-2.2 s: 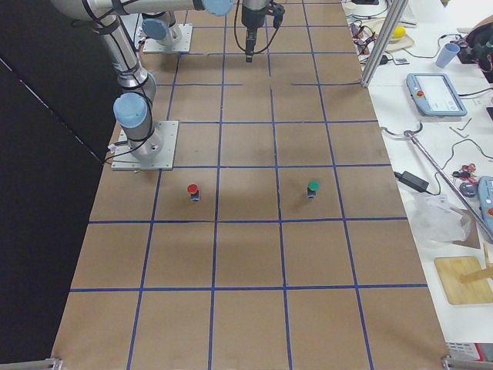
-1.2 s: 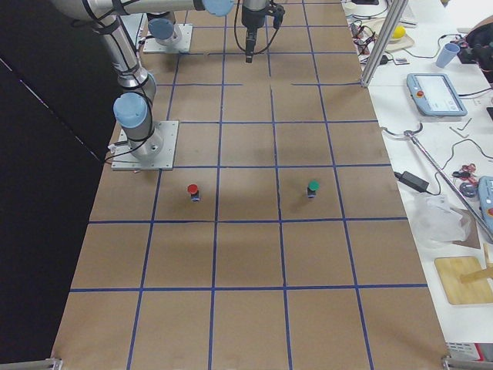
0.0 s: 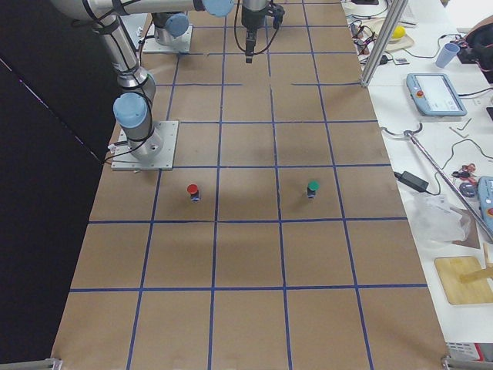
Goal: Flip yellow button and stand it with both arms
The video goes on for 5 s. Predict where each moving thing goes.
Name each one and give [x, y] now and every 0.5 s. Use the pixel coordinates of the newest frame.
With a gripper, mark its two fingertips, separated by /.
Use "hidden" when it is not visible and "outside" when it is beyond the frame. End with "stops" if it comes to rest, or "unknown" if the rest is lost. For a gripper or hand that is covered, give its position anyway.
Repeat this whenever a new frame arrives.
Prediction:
robot's left gripper: outside [262, 2]/[251, 6] [261, 6]/[250, 9] [261, 9]/[249, 12] [260, 11]/[249, 13] [259, 12]/[252, 14] [260, 10]/[254, 11] [257, 14]/[252, 14] [253, 7]/[250, 3] outside outside
robot's right gripper: [251, 48]/[249, 63] [250, 49]/[247, 63] [247, 50]/[244, 64] [247, 48]/[244, 63] [248, 46]/[245, 61] [247, 44]/[244, 59] [247, 43]/[244, 58] [246, 41]/[242, 57] [259, 28]/[243, 44] [266, 3]/[246, 17] outside/[248, 3]

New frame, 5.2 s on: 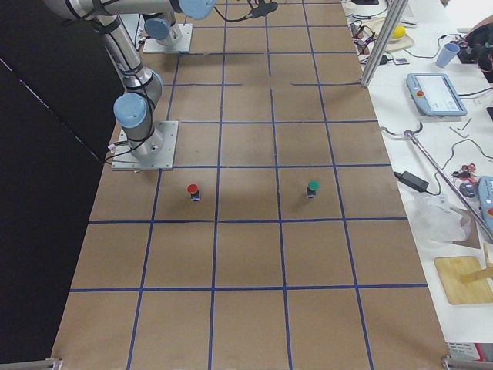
yellow push button: hidden hidden hidden hidden hidden hidden hidden hidden hidden [253, 98] [255, 123]
robot's left gripper: outside outside outside outside outside outside outside [249, 5]/outside outside outside outside/[267, 0]
robot's right gripper: outside outside outside outside outside outside outside [257, 22]/[248, 26] [251, 66]/[243, 71] [256, 99]/[250, 104] [264, 125]/[258, 129]

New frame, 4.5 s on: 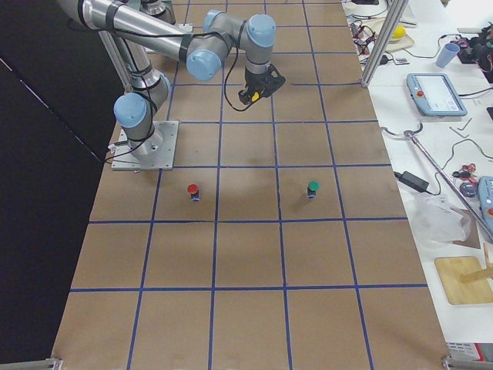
yellow push button: [253, 98] [255, 123] [257, 148] [260, 171] [259, 182] [258, 189] stops
robot's right gripper: [256, 99]/[250, 104] [264, 125]/[257, 129] [262, 153]/[255, 156] [263, 175]/[255, 176] [262, 186]/[253, 187] [261, 193]/[253, 194] [269, 189]/[248, 191] [275, 175]/[255, 180] [278, 140]/[262, 151] [268, 84]/[256, 98] [256, 63]/[252, 78]

